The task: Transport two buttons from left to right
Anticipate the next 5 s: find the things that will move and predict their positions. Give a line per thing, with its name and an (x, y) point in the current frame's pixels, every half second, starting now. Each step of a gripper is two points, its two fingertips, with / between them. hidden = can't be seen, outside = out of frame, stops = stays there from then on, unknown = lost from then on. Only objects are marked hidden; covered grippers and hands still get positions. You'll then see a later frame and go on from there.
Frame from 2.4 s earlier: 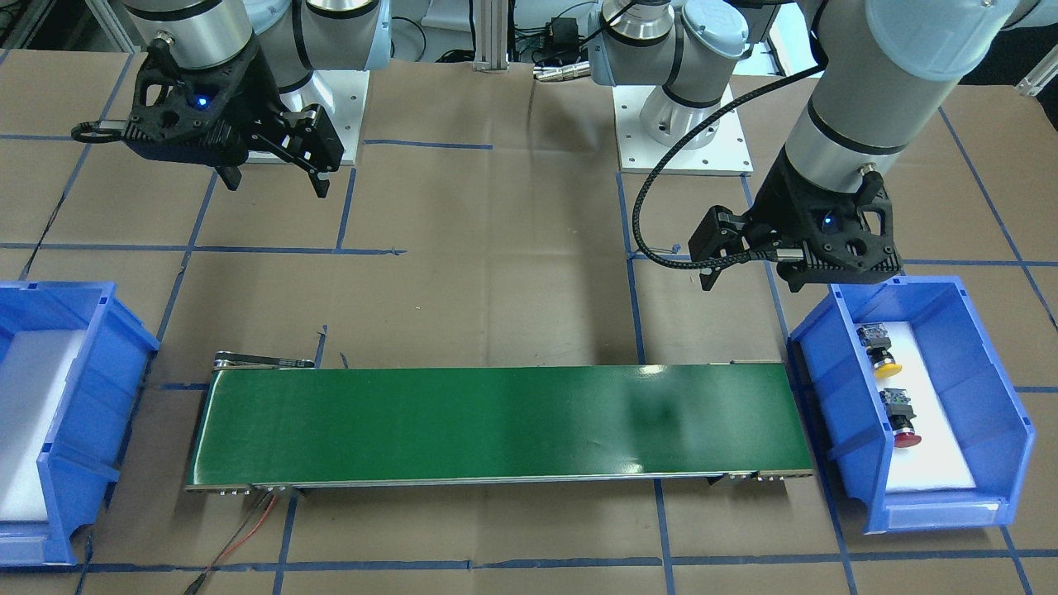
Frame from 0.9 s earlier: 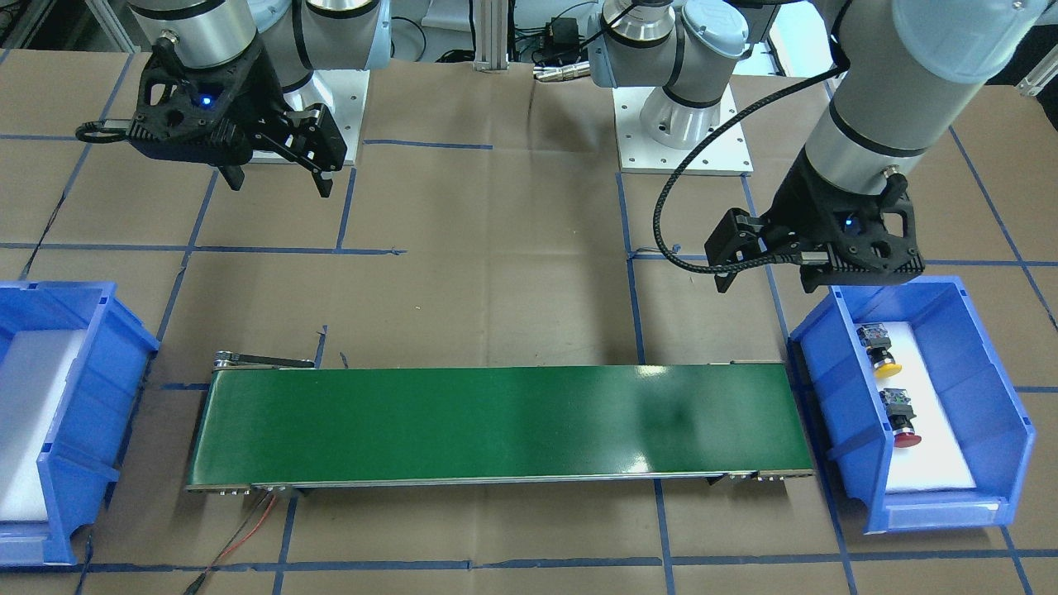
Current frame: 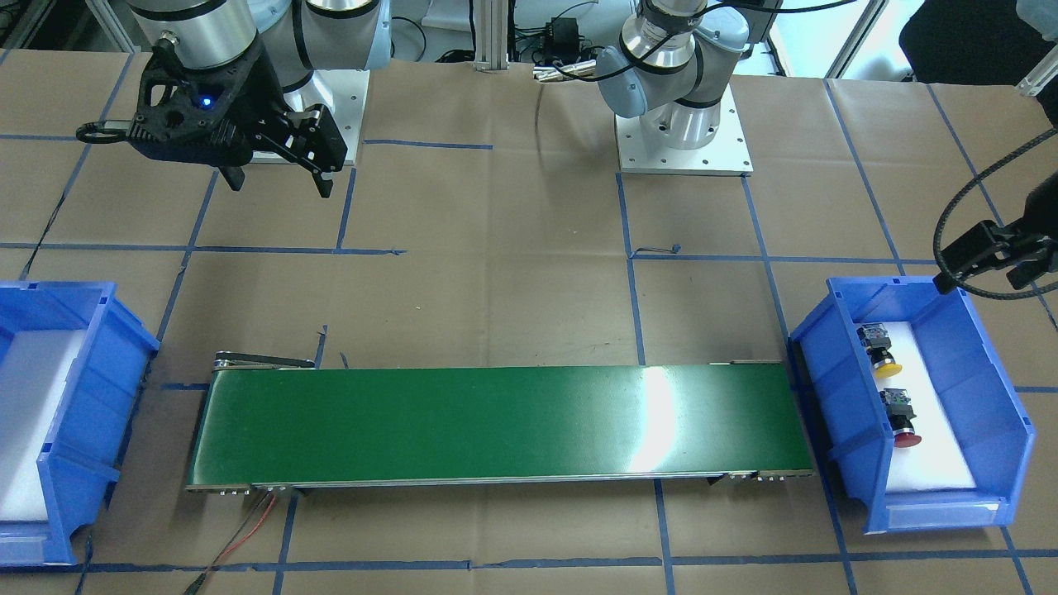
yellow push button: (880, 349) (880, 349) (880, 349) (880, 349) (880, 349) (880, 349) (881, 349) (882, 349) (909, 349) (954, 350) (914, 363)
robot's left gripper: (1005, 284)/(937, 288) (1017, 300)/(951, 301) (997, 323)/(934, 321) (951, 340)/(892, 339) (918, 335)/(864, 336) (903, 338)/(850, 339) (898, 342)/(847, 343) (885, 349)/(860, 350) (898, 352)/(875, 353) (953, 352)/(927, 353) (985, 343)/(956, 342)

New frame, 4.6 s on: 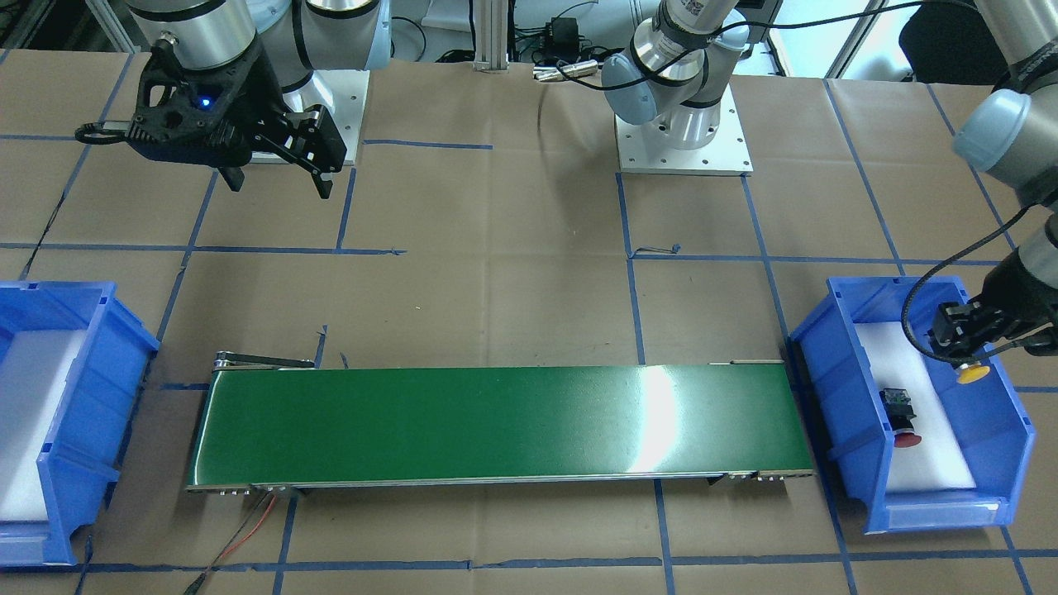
yellow push button: (962, 350) (903, 365) (844, 381) (786, 395) (759, 407) (738, 415) (722, 415) (707, 415) (692, 415) (677, 415) (665, 415)
robot's left gripper: (964, 350)/(938, 351) (979, 345)/(950, 344) (904, 366)/(874, 363) (798, 389)/(769, 387) (756, 403)/(728, 401) (750, 410)/(719, 407) (797, 407)/(729, 401) (846, 384)/(769, 378) (931, 381)/(857, 379) (1009, 371)/(940, 371) (1017, 375)/(952, 376)

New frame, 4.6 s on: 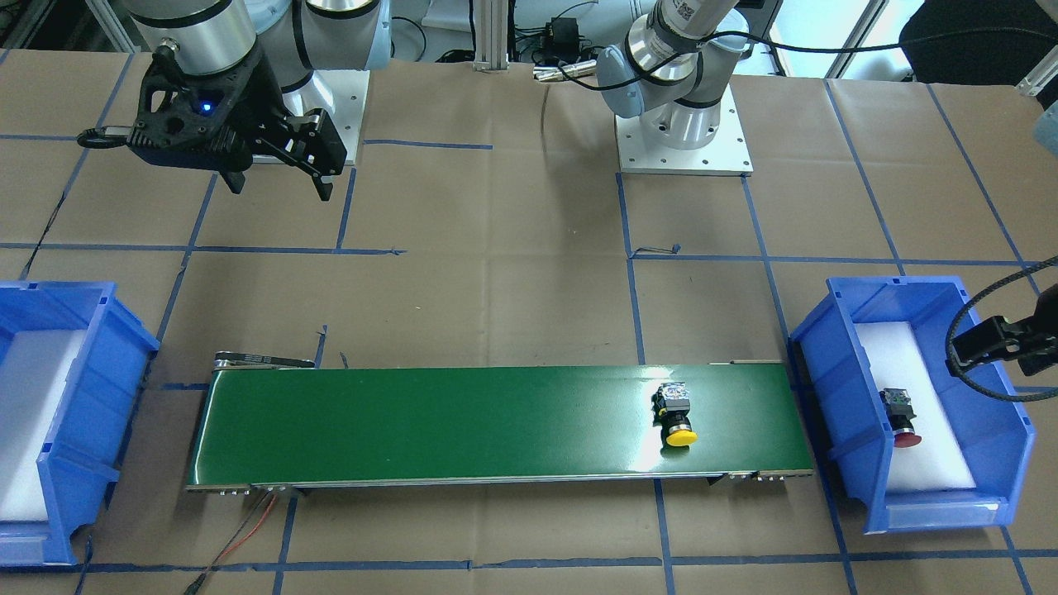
yellow push button: (674, 415) (662, 415) (650, 415) (637, 416) (623, 416) (609, 416) (594, 416) (579, 416) (564, 416) (548, 416) (533, 417)
red push button: (899, 416) (899, 416) (899, 416) (899, 416) (899, 416) (899, 416) (910, 409) (940, 388) (970, 367) (954, 363) (871, 375)
robot's left gripper: (1017, 370)/(949, 370) (1013, 377)/(949, 378) (994, 397)/(930, 398) (968, 413)/(907, 414) (936, 417)/(878, 418) (924, 416)/(869, 417) (920, 418)/(878, 419) (927, 419)/(903, 420) (979, 375)/(951, 376) (976, 361)/(948, 363) (868, 379)/(840, 384)

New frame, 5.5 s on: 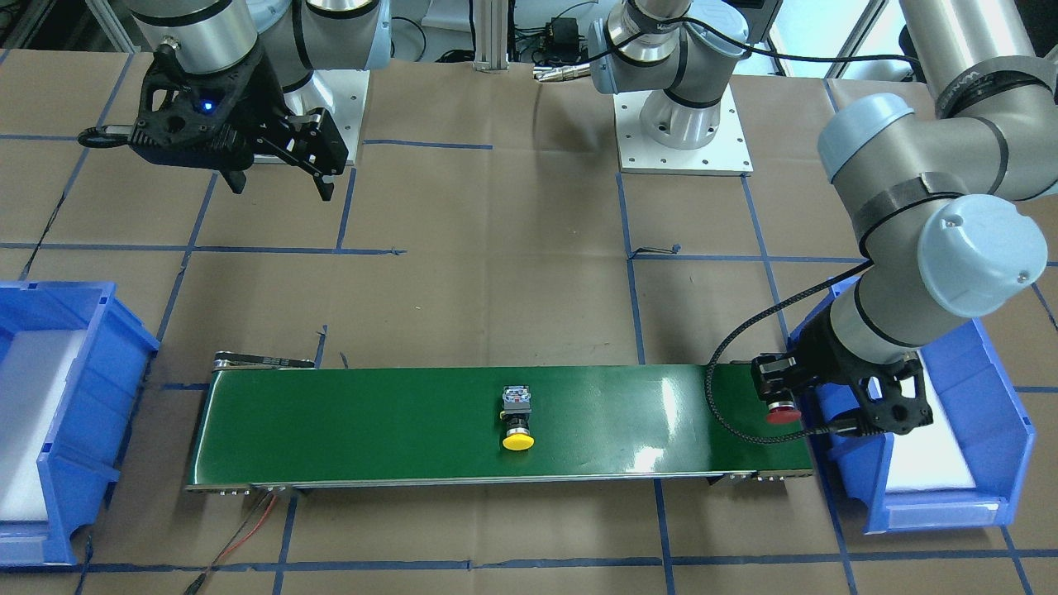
yellow push button: (517, 418) (501, 418) (485, 418) (469, 418) (452, 419) (435, 420) (419, 420) (402, 420) (385, 421) (368, 421) (346, 422)
red push button: (777, 390) (770, 397) (762, 404) (753, 408) (740, 409) (727, 410) (712, 410) (696, 410) (680, 410) (664, 410) (649, 410)
robot's left gripper: (792, 387)/(764, 391) (777, 404)/(751, 408) (775, 407)/(750, 410) (768, 407)/(742, 410) (784, 408)/(735, 416) (803, 392)/(738, 403) (789, 320)/(715, 327) (772, 265)/(696, 268) (766, 247)/(692, 248) stops
robot's right gripper: (326, 195)/(246, 189) (324, 195)/(243, 188) (325, 239)/(245, 232) (336, 335)/(258, 328) (340, 371)/(264, 364) (358, 378)/(285, 373) (369, 397)/(299, 392) (371, 409)/(302, 404) (377, 409)/(309, 405) (387, 418)/(320, 414) (387, 419)/(322, 415)

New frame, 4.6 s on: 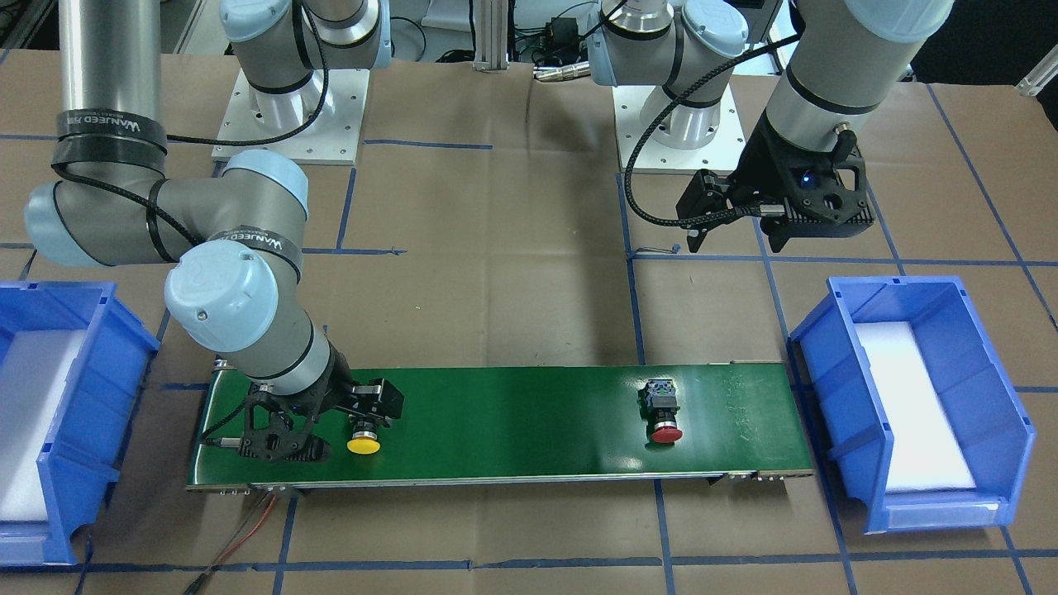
yellow push button: (365, 421) (342, 422) (318, 423) (259, 414) (127, 386) (24, 361) (7, 344) (27, 351) (48, 357) (58, 363) (60, 364)
red push button: (661, 410) (646, 411) (630, 411) (615, 412) (599, 413) (583, 413) (566, 413) (550, 413) (534, 413) (516, 415) (499, 415)
robot's right gripper: (387, 419)/(321, 415) (387, 418)/(322, 414) (358, 415)/(311, 412) (298, 414)/(268, 412) (166, 387)/(131, 384) (34, 354)/outside (23, 343)/outside (56, 342)/(27, 340) (65, 355)/(37, 353) (76, 360)/(38, 357) (74, 364)/(12, 361)

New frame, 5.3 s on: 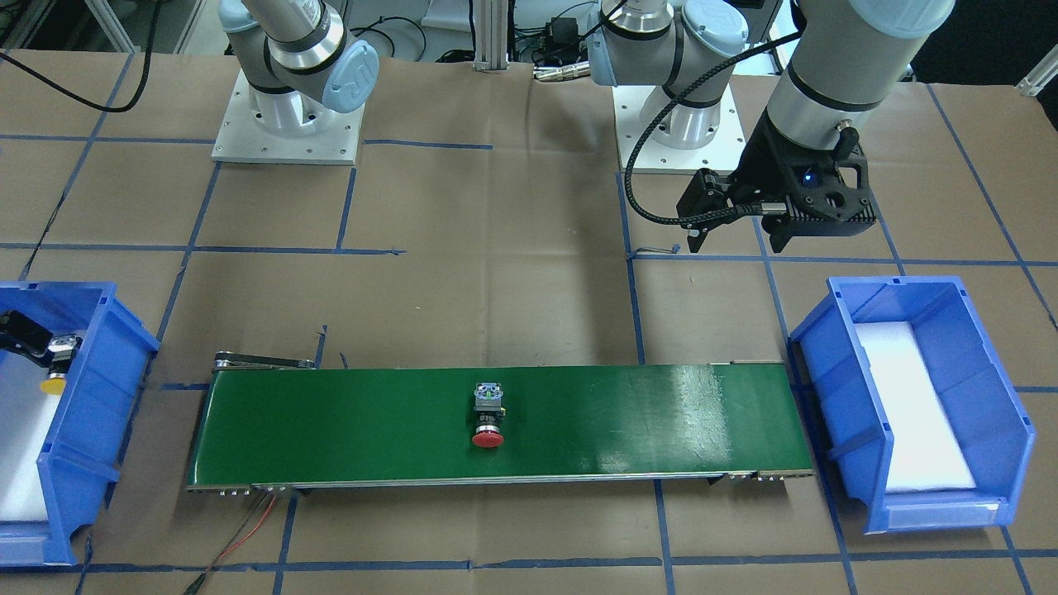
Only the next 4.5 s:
red push button: (488, 415) (471, 415) (454, 415) (439, 415) (422, 416) (406, 416) (390, 416) (373, 417) (355, 418) (339, 418)
robot's right gripper: (43, 364)/outside (31, 359)/outside (164, 337)/(80, 327) (218, 336)/(135, 328) (251, 337)/(168, 333) (281, 341)/(199, 340) (293, 364)/(215, 363) (325, 385)/(255, 381) (346, 404)/(279, 400) (355, 422)/(288, 419)

